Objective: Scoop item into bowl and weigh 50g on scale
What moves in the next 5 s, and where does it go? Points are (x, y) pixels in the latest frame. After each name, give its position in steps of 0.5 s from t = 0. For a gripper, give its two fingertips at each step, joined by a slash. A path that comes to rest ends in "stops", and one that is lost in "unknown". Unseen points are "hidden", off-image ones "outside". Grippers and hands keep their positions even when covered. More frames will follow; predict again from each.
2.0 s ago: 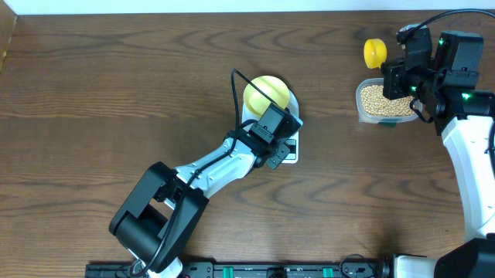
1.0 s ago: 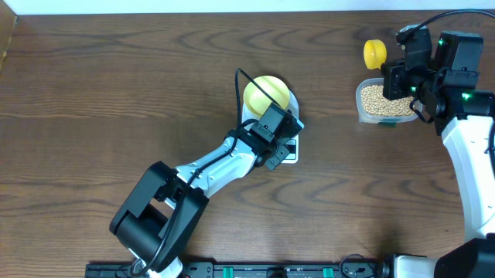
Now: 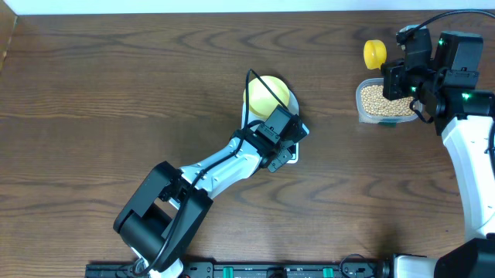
robot's left gripper: (276, 148)/(277, 149) (276, 144)/(277, 145) (273, 132)/(274, 133) (274, 127)/(275, 128) (277, 127)/(278, 128) (267, 112)/(292, 139) (235, 124)/(260, 153) (203, 119)/(228, 149) stops

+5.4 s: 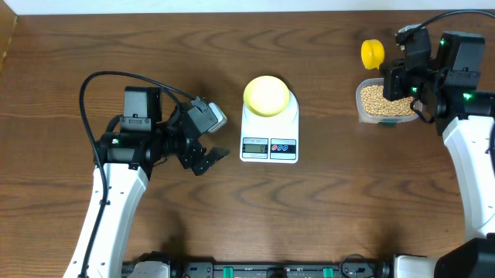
yellow scoop: (374, 57) (373, 61) (373, 63) (383, 64) (397, 66) (404, 72) (398, 73) (392, 67) (391, 71) (391, 73) (391, 76)
robot's right gripper: (381, 68)/(381, 68) (381, 68)/(381, 68) (379, 74)/(379, 74) (398, 68)/(398, 68) (410, 68)/(410, 68) (407, 86)/(407, 86) (406, 67)/(406, 67) (399, 76)/(399, 76) (398, 79)/(398, 79) (398, 81)/(398, 81) (397, 85)/(397, 85)

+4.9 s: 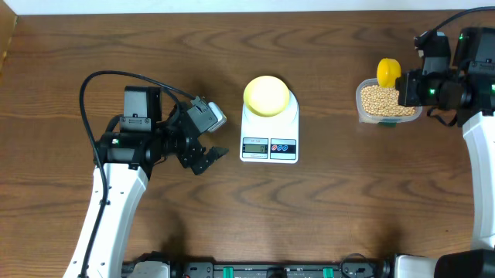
yellow scoop: (391, 75) (392, 82) (394, 88) (397, 87) (412, 84) (414, 81) (411, 80) (405, 94) (402, 99) (392, 100) (390, 101)
robot's right gripper: (397, 83)/(397, 83) (397, 93)/(397, 93) (401, 93)/(401, 93) (403, 93)/(403, 93) (417, 88)/(417, 88) (418, 87)/(418, 87) (414, 85)/(414, 85) (406, 99)/(406, 99) (397, 105)/(397, 105) (388, 107)/(388, 107) (393, 112)/(393, 112)

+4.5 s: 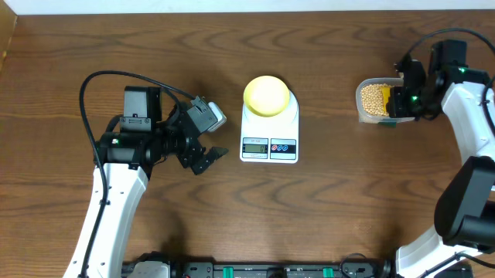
yellow scoop: (392, 100) (390, 101) (387, 101) (386, 100) (392, 98) (403, 92) (403, 87) (376, 80) (328, 69) (293, 69) (277, 79)
robot's right gripper: (388, 107)/(388, 107) (393, 112)/(393, 112) (391, 110)/(391, 110) (387, 112)/(387, 112) (398, 114)/(398, 114) (418, 108)/(418, 108) (419, 103)/(419, 103) (390, 97)/(390, 97) (342, 83)/(342, 83) (305, 83)/(305, 83) (291, 90)/(291, 90)

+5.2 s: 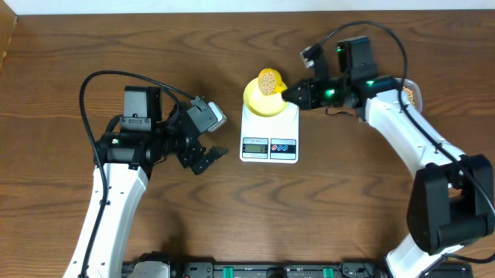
yellow scoop: (272, 83) (270, 83) (268, 83) (277, 74) (333, 70) (403, 80) (422, 71) (418, 73) (397, 87) (407, 91) (404, 92)
robot's right gripper: (282, 96)/(282, 96) (279, 101)/(279, 101) (277, 97)/(277, 97) (280, 88)/(280, 88) (346, 74)/(346, 74) (407, 96)/(407, 96) (419, 78)/(419, 78) (419, 83)/(419, 83) (399, 96)/(399, 96) (407, 98)/(407, 98) (399, 103)/(399, 103)

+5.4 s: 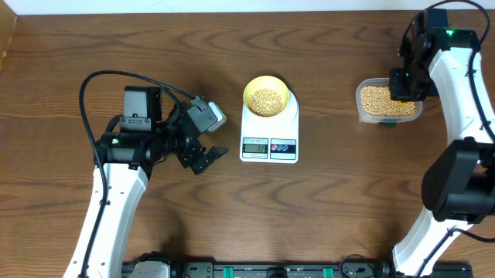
yellow scoop: (402, 92) (406, 91) (401, 93) (396, 95) (398, 95) (405, 92) (409, 84) (378, 61) (307, 45) (274, 68) (272, 78)
robot's right gripper: (404, 98)/(404, 98) (408, 98)/(408, 98) (401, 100)/(401, 100) (393, 99)/(393, 99) (405, 94)/(405, 94) (420, 97)/(420, 97) (427, 91)/(427, 91) (395, 71)/(395, 71) (325, 52)/(325, 52) (291, 72)/(291, 72) (281, 88)/(281, 88)

